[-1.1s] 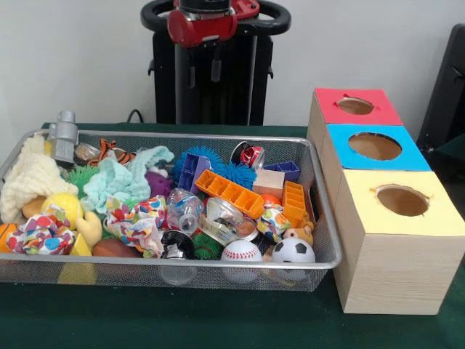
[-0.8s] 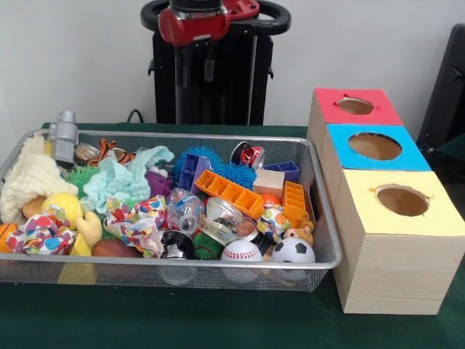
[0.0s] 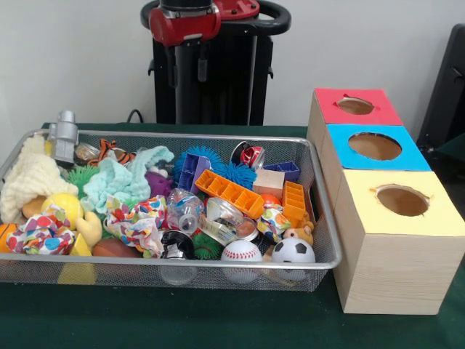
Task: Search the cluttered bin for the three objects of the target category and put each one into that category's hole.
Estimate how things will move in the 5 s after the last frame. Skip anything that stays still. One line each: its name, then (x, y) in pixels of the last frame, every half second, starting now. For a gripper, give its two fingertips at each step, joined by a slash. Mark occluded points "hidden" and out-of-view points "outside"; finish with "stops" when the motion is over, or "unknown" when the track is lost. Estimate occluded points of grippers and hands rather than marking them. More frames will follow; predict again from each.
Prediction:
gripper: (198, 80)/(178, 85) (199, 79)/(178, 84) (200, 72)/(180, 77) (199, 75)/(182, 81) (204, 83)/(186, 89) (226, 89)/(207, 96) (225, 55)/(209, 65) (209, 62)/(194, 68) (219, 89)/(200, 93) (228, 86)/(209, 93) (217, 79)/(198, 85)

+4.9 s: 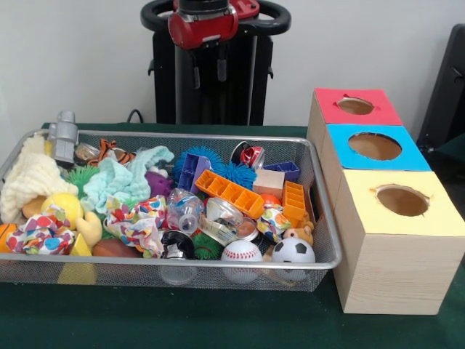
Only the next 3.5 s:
gripper: (218, 79)/(199, 85) (206, 74)/(186, 78) (190, 78)/(169, 80) (186, 81)/(164, 82) (183, 79)/(160, 81) (178, 88)/(154, 91) (179, 99)/(154, 103) (167, 108)/(141, 112)

